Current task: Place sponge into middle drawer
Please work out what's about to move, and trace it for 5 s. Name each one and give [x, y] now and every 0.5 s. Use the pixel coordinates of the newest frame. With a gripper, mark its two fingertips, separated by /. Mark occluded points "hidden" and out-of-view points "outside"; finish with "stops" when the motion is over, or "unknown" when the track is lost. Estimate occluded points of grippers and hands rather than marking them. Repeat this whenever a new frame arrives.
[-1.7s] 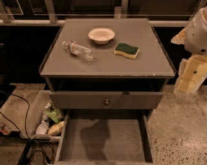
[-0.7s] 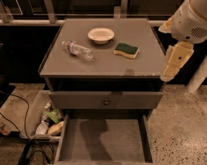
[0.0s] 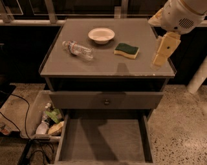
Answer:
green and yellow sponge: [126, 51] [126, 51] [126, 51] [126, 51] [126, 51] [126, 51] [126, 51] [126, 51] [126, 51] [125, 54] [125, 55]
robot gripper: [155, 68]/[149, 22] [149, 64]/[145, 22] [142, 62]/[138, 26] [134, 61]/[132, 31] [127, 61]/[126, 35] [126, 62]/[129, 37] [125, 63]/[132, 38] [124, 64]/[130, 42] [124, 63]/[128, 44] [123, 61]/[126, 48] [123, 60]/[126, 49]

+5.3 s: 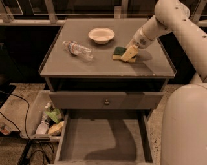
green and yellow sponge: [125, 54] [131, 55] [139, 57] [144, 70] [143, 81] [139, 90] [136, 100] [127, 113] [122, 121] stops
robot gripper: [123, 60]/[126, 49] [129, 60]/[132, 49] [137, 63]/[140, 49] [142, 76]/[145, 61] [141, 87]/[145, 72] [138, 96]/[142, 82] [135, 106]/[139, 92] [126, 118]/[131, 105] [119, 127]/[126, 115] [117, 128]/[125, 117] [118, 126]/[126, 115]

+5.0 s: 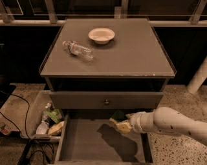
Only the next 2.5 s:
green and yellow sponge: [121, 121] [121, 123] [119, 127] [117, 131] [116, 132] [115, 134]
robot gripper: [118, 126]/[126, 115] [118, 127]/[125, 117] [117, 131]/[122, 121] [115, 136]/[121, 126] [115, 137]/[121, 127] [113, 138]/[121, 127]

